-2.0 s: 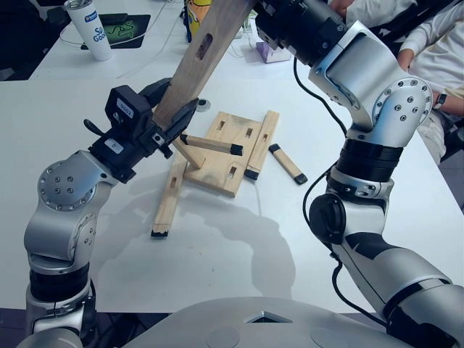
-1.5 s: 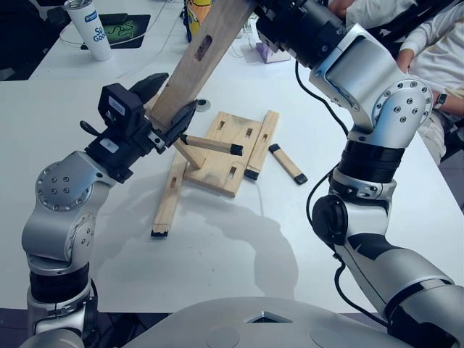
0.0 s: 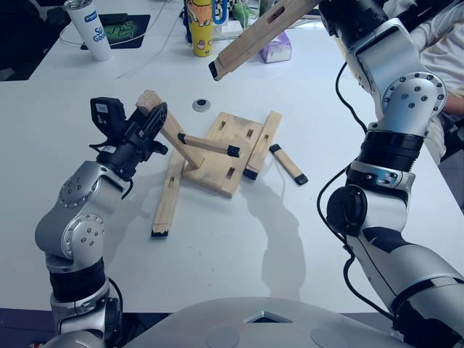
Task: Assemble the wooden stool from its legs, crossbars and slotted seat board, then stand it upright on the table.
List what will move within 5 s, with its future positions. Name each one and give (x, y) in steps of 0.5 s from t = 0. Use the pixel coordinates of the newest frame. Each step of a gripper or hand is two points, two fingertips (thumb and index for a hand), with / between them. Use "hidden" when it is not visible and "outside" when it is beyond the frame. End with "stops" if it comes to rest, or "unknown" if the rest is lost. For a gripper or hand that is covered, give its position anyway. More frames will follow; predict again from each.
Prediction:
slotted wooden seat board: (223, 154) (222, 151) (213, 143) (204, 134) (210, 129) (216, 127) (217, 126) (217, 126) (217, 126) (214, 126) (210, 127)
wooden stool leg: (171, 130) (172, 125) (166, 120) (161, 115) (170, 110) (178, 108) (179, 107) (179, 107) (180, 107) (176, 108) (172, 109)
wooden stool leg: (273, 19) (272, 20) (277, 42) (282, 64) (272, 95) (269, 107) (271, 104) (267, 100) (267, 100) (260, 100) (252, 100)
short black-tipped wooden crossbar: (209, 145) (210, 140) (204, 132) (199, 124) (208, 116) (215, 113) (216, 112) (216, 112) (217, 112) (213, 112) (209, 112)
left gripper: (144, 106)/(166, 103) (147, 101)/(167, 96) (144, 95)/(161, 91) (141, 89)/(155, 85) (150, 84)/(163, 80) (157, 82)/(171, 78) (158, 81)/(172, 77) (157, 81)/(172, 77) (158, 81)/(173, 77) (155, 83)/(169, 78) (150, 84)/(164, 80)
right gripper: (312, 0)/(326, 0) (310, 0)/(325, 0) (310, 11)/(325, 11) (310, 22)/(325, 23) (294, 52)/(309, 54) (289, 68)/(304, 71) (291, 63)/(307, 69) (283, 57)/(298, 62) (283, 56)/(298, 62) (272, 59)/(287, 63) (258, 61)/(273, 63)

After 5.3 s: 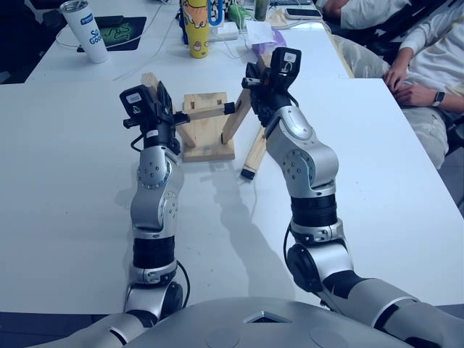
short black-tipped wooden crossbar: (206, 112) (200, 111) (201, 111) (210, 115) (207, 114) (205, 114) (206, 114) (207, 113) (211, 114) (214, 114) (216, 113)
left gripper: (147, 86)/(161, 81) (138, 88)/(152, 83) (138, 89)/(152, 84) (151, 87)/(165, 83) (148, 89)/(162, 84) (146, 90)/(159, 85) (148, 90)/(163, 85) (151, 89)/(165, 84) (155, 87)/(169, 82) (159, 85)/(173, 80) (161, 83)/(175, 79)
right gripper: (249, 63)/(265, 63) (239, 56)/(254, 55) (249, 52)/(265, 53) (254, 63)/(271, 63) (246, 65)/(262, 64) (237, 66)/(253, 65) (235, 68)/(251, 67) (236, 67)/(252, 66) (235, 77)/(257, 75) (234, 88)/(261, 84) (234, 95)/(261, 91)
hand on the left: (394, 90)/(387, 88) (410, 92)/(404, 92) (437, 100)/(430, 99) (455, 93)/(447, 93) outside outside outside outside outside (428, 96)/(419, 96) (412, 98)/(403, 100)
hand on the right: (398, 87)/(394, 94) (415, 91)/(410, 98) (442, 99)/(438, 104) (462, 102)/(458, 107) (455, 101)/(452, 107) (449, 100)/(445, 106) (447, 99)/(443, 105) (445, 100)/(442, 106) (442, 102)/(438, 108) (433, 103)/(429, 110) (418, 103)/(413, 110)

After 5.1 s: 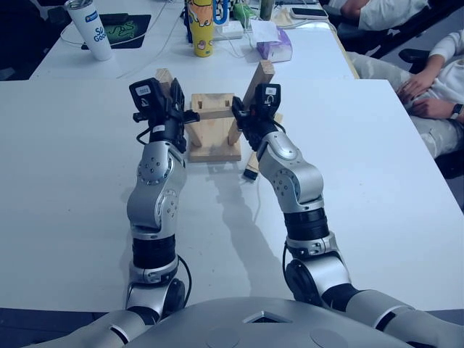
slotted wooden seat board: (215, 128) (213, 128) (213, 128) (213, 128) (213, 128) (213, 128) (213, 128) (213, 127) (215, 125) (217, 123) (225, 123)
wooden stool leg: (178, 108) (179, 107) (177, 108) (176, 109) (176, 109) (176, 109) (176, 109) (175, 107) (176, 105) (177, 104) (183, 96)
left gripper: (161, 83)/(175, 78) (155, 80)/(181, 75) (155, 89)/(182, 85) (154, 95)/(180, 91) (148, 88)/(173, 83) (133, 36)/(156, 34) (98, 5)/(128, 5) (95, 0)/(123, 0) (104, 3)/(123, 2) (113, 7)/(121, 4) (110, 3)/(118, 2)
right gripper: (234, 96)/(261, 92) (235, 96)/(262, 92) (233, 97)/(260, 92) (233, 93)/(261, 88) (239, 76)/(266, 73) (252, 16)/(282, 15) outside (254, 22)/(265, 22) (248, 25)/(259, 25) (240, 29)/(250, 28) (266, 14)/(277, 14)
hand on the right: (415, 103)/(410, 109) (424, 100)/(419, 106) (430, 99)/(426, 106) (434, 100)/(430, 106) (434, 100)/(431, 107) (434, 100)/(431, 107) (434, 100)/(430, 107) (430, 98)/(427, 105) (432, 99)/(428, 105) stops

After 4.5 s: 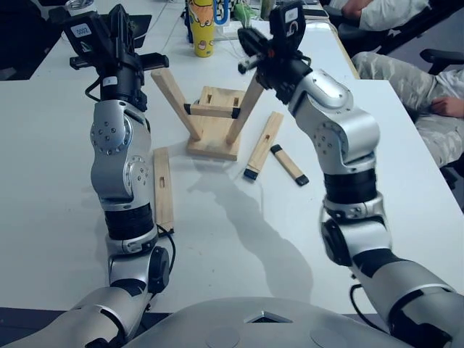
slotted wooden seat board: (218, 123) (226, 122) (232, 122) (231, 121) (230, 120) (221, 127) (212, 134) (205, 139) (205, 139) (205, 138) (207, 144)
wooden stool leg: (177, 104) (183, 95) (188, 88) (189, 88) (189, 88) (178, 85) (166, 82) (158, 80) (159, 80) (159, 80) (166, 81)
wooden stool leg: (247, 106) (248, 105) (249, 104) (249, 103) (248, 100) (214, 106) (180, 112) (152, 116) stops
short black-tipped wooden crossbar: (212, 111) (215, 106) (217, 103) (217, 103) (218, 101) (197, 101) (177, 101) (161, 101) (162, 100) (162, 100) (165, 102)
wooden stool leg: (262, 145) (262, 145) (262, 145) (263, 145) (264, 146) (267, 148) (269, 151) (271, 154) (271, 154) (271, 154) (274, 157)
short black-tipped wooden crossbar: (289, 165) (289, 165) (289, 165) (289, 165) (290, 165) (294, 169) (297, 174) (300, 177) stops
left gripper: (113, 7)/(120, 4) (110, 3)/(118, 2) (108, 0)/(116, 0) outside (170, 12)/(178, 12) (163, 59)/(170, 58) (155, 106)/(162, 105) (155, 150)/(162, 150) (173, 165)/(179, 166) (177, 167)/(183, 168) (177, 169)/(184, 170)
right gripper: (239, 29)/(249, 28) (268, 13)/(279, 13) (291, 0)/(302, 0) (290, 1)/(299, 1) (281, 11)/(290, 11) (270, 46)/(277, 46) (258, 81)/(264, 80) (245, 115)/(249, 112) (240, 125)/(243, 121) (237, 136)/(240, 133) (232, 154)/(235, 150)

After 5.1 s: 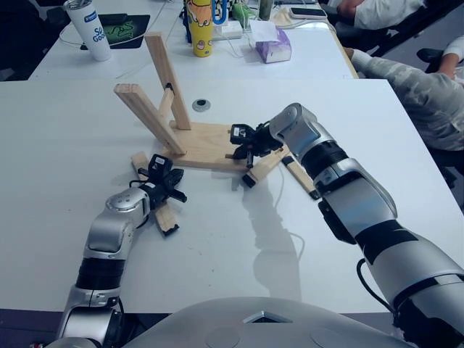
slotted wooden seat board: (208, 146) (212, 154) (212, 154) (210, 162) (209, 167) stops
wooden stool leg: (169, 81) (186, 82) (187, 81) (211, 87) (234, 93) stops
wooden stool leg: (149, 118) (148, 115) (148, 114) (157, 104) (168, 95) stops
short black-tipped wooden crossbar: (166, 103) (173, 103) (174, 102) (187, 101) (202, 101) stops
short black-tipped wooden crossbar: (302, 178) hidden (304, 178) (304, 178) (304, 178) (305, 178) (306, 178) (308, 178) (308, 178) (307, 178) (294, 151)
left gripper: (177, 169)/(183, 170) (178, 165)/(184, 166) (178, 164)/(184, 166) (175, 162)/(182, 164) (174, 157)/(180, 158) (171, 153)/(177, 153) (165, 151)/(172, 151) (160, 149)/(167, 148) (158, 150)/(164, 149) (157, 152)/(164, 151) (169, 144)/(176, 142)
right gripper: (232, 157)/(235, 153) (197, 186)/(200, 181) (233, 153)/(236, 150) (241, 159)/(244, 156) (235, 158)/(238, 154) (250, 150)/(254, 147) (277, 152)/(283, 150) (304, 155)/(312, 153) (311, 167)/(321, 164) (304, 186)/(318, 181) (291, 161)/(305, 153)

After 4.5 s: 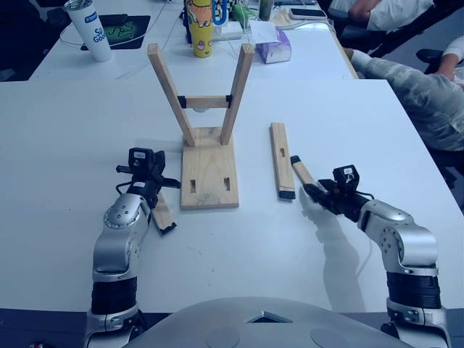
short black-tipped wooden crossbar: (307, 178) (294, 151) (280, 124) (267, 97) (250, 112) (236, 122) (231, 125) (224, 123) (166, 123) (126, 143) (123, 162)
left gripper: (157, 152)/(164, 151) (169, 144)/(176, 142) (182, 136)/(188, 134) (194, 128)/(201, 125) (213, 118)/(224, 115) (222, 108)/(233, 104) (216, 103)/(225, 100) (202, 99)/(211, 96) (134, 99)/(146, 97) (87, 121)/(100, 119) (85, 141)/(97, 139)
right gripper: (304, 186)/(318, 181) (291, 161)/(305, 153) (278, 136)/(292, 126) (265, 110)/(279, 99) (251, 127)/(263, 114) (239, 137)/(249, 123) (235, 140)/(245, 126) (233, 143)/(244, 126) (240, 132)/(252, 117) (272, 130)/(286, 121) (305, 139)/(316, 135)

